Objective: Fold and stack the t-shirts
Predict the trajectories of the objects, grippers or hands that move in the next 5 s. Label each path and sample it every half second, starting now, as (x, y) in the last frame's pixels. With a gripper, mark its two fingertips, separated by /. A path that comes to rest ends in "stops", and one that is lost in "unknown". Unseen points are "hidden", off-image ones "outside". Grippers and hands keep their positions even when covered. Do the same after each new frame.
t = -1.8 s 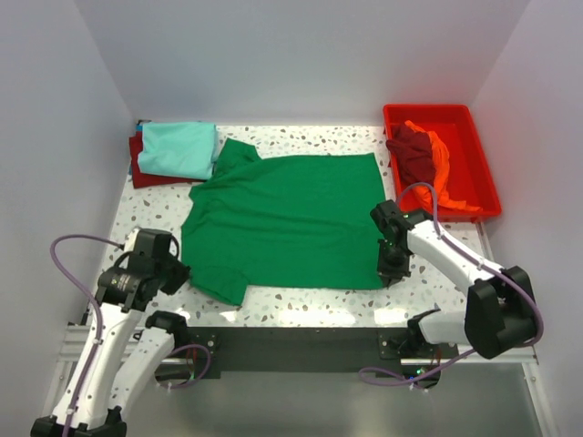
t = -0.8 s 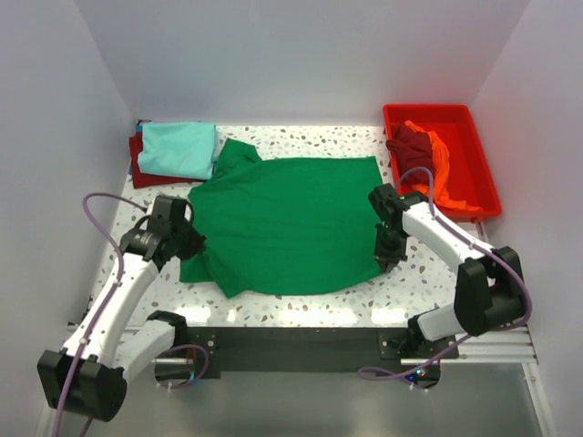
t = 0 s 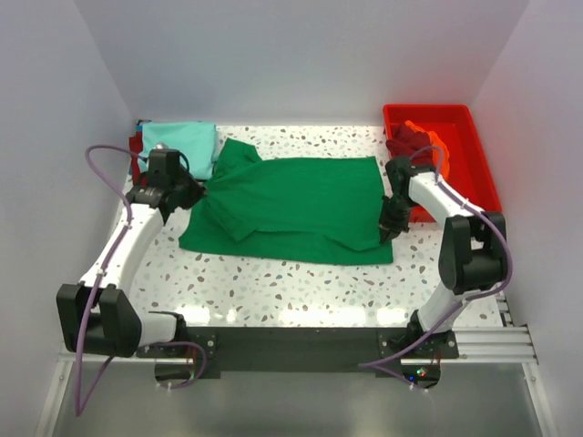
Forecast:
robot's left gripper: (206, 192)/(206, 192) (206, 191)/(206, 191) (208, 192)/(208, 192) (207, 187)/(222, 175) (205, 212)/(227, 196) (213, 224)/(233, 210) (213, 222)/(233, 208) (212, 223)/(232, 209) (206, 230)/(227, 216) (205, 220)/(226, 205) (209, 235)/(229, 219)
robot's right gripper: (382, 242)/(382, 242) (384, 235)/(384, 235) (383, 232)/(383, 232) (377, 216)/(388, 221) (366, 209)/(387, 217) (373, 228)/(387, 232) (377, 232)/(385, 234) (383, 237)/(383, 237) (388, 241)/(390, 242) (376, 215)/(391, 219) (364, 240)/(374, 243)

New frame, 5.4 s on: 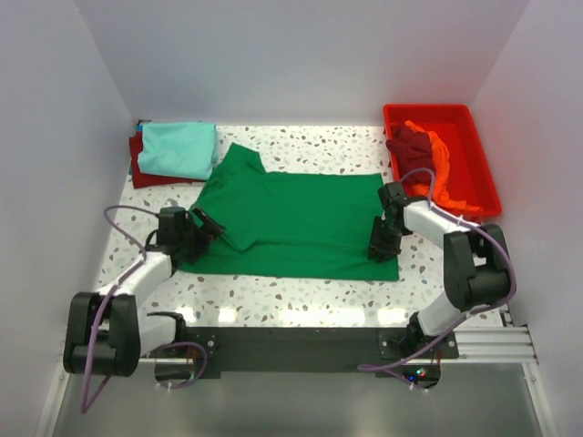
robot's left gripper: (205, 249)/(223, 229) (194, 267)/(213, 247) (205, 266)/(226, 248) (207, 254)/(227, 237) (214, 248)/(231, 235) (222, 241)/(232, 234) (225, 238)/(235, 230) (219, 238)/(230, 230) (201, 255)/(212, 245) (202, 260)/(213, 250) (203, 259)/(214, 250)
robot's right gripper: (370, 258)/(378, 260) (370, 264)/(383, 268) (368, 250)/(383, 255) (369, 256)/(384, 261) (369, 258)/(384, 263) (369, 258)/(384, 262) (368, 258)/(383, 263) (356, 251)/(370, 255) (268, 249)/(282, 247) (238, 269)/(251, 265) (234, 263)/(244, 260)

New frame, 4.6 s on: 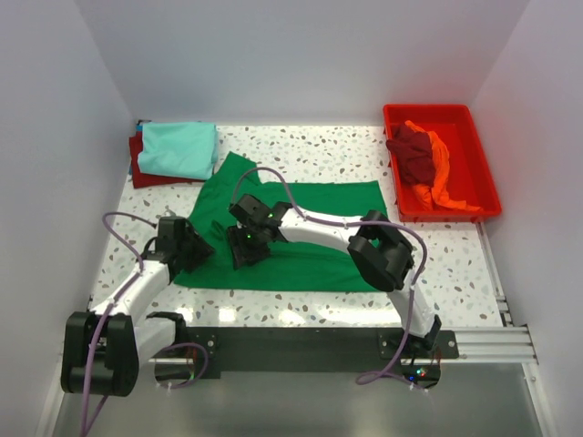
green t-shirt: (286, 233) (286, 233) (286, 233) (286, 233) (285, 235) (284, 236) (284, 236) (285, 237) (288, 248) (291, 258) (291, 258)
robot's left gripper: (202, 260)/(213, 250) (203, 260)/(214, 250) (203, 262)/(214, 252) (203, 262)/(214, 253) (200, 265)/(211, 254) (190, 255)/(204, 242) (211, 250)/(226, 240) (216, 254)/(230, 244) (215, 267)/(229, 255) (211, 274)/(225, 261) (219, 252)/(233, 240)
robot's right gripper: (235, 267)/(249, 264) (236, 261)/(242, 260) (245, 256)/(245, 256) (256, 238)/(256, 238) (254, 230)/(263, 232) (274, 221)/(287, 222) (322, 235)/(337, 238) (332, 251)/(347, 254) (340, 263)/(355, 267) (348, 276)/(364, 279) (339, 253)/(357, 255)

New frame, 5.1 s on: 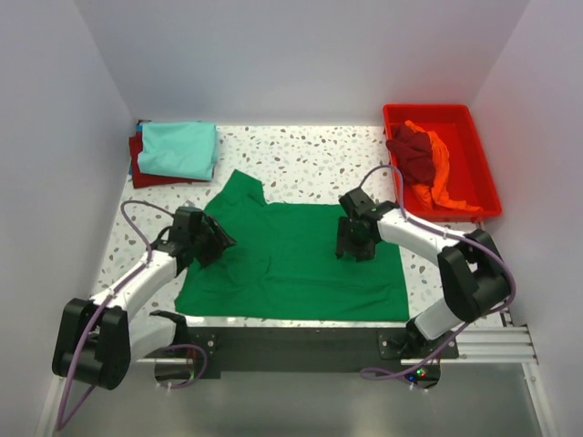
robot's left gripper: (221, 254)/(235, 242) (216, 263)/(230, 252) (212, 264)/(228, 252) (211, 215)/(228, 205) (209, 215)/(227, 205) (209, 218)/(226, 208) (209, 218)/(227, 209) (205, 212)/(224, 203) (214, 182)/(228, 178) (222, 173)/(234, 170) (226, 173)/(236, 172)
robot's right gripper: (339, 257)/(356, 259) (338, 262)/(355, 265) (338, 265)/(355, 268) (361, 209)/(377, 212) (368, 204)/(379, 205) (374, 196)/(384, 197) (374, 203)/(384, 204) (377, 203)/(379, 203) stops

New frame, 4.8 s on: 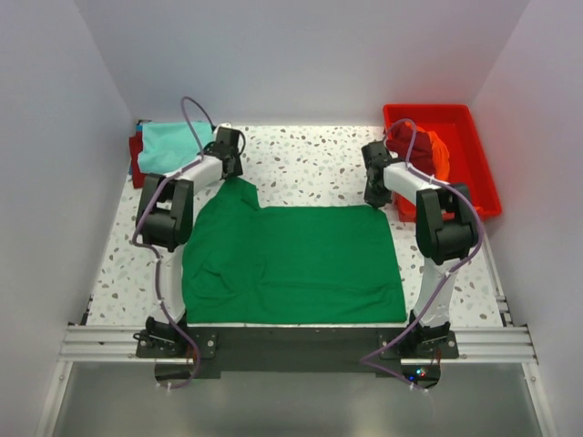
green t-shirt: (288, 261) (288, 261) (288, 261) (286, 239) (283, 235) (283, 244) (283, 252) stops
robot's left gripper: (225, 173)/(235, 171) (230, 172)/(232, 172) (233, 172)/(233, 172) (232, 142)/(232, 142) (229, 143)/(229, 143) (210, 186)/(210, 186) (199, 219)/(199, 219) (188, 227)/(188, 227) (191, 235)/(191, 235) (185, 250)/(199, 243) (212, 237)/(225, 232)
robot's right gripper: (375, 206)/(376, 206) (374, 207)/(375, 207) (372, 208)/(372, 208) (370, 192)/(370, 192) (374, 186)/(374, 186) (380, 214)/(380, 214) (382, 230)/(382, 230) (382, 245)/(382, 245) (385, 254)/(385, 254) (379, 260)/(387, 260) (361, 249)/(374, 250)

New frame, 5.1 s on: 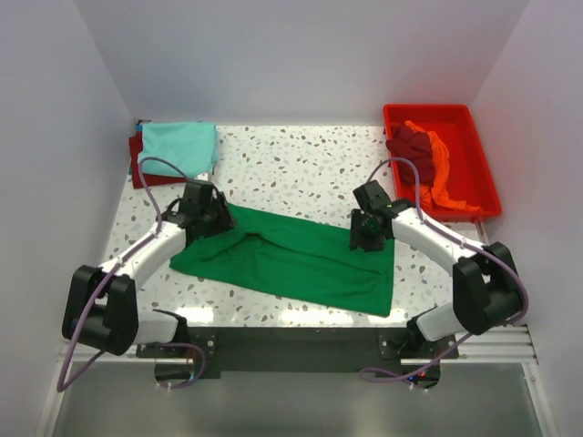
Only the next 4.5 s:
robot's left gripper: (223, 228)/(236, 223) (237, 223)/(246, 221) (242, 224)/(242, 224) (239, 243)/(239, 243) (233, 267)/(246, 262) (215, 241)/(235, 232) (211, 262)/(228, 254) (214, 272)/(229, 262) (206, 254)/(225, 243) (204, 271)/(219, 261)
robot's right gripper: (352, 248)/(364, 250) (346, 253)/(358, 255) (347, 255)/(358, 257) (347, 257)/(358, 258) (347, 257)/(357, 258) (346, 256)/(357, 258) (351, 257)/(363, 258) (362, 257)/(375, 258) (325, 229)/(339, 228) (260, 286)/(272, 282)

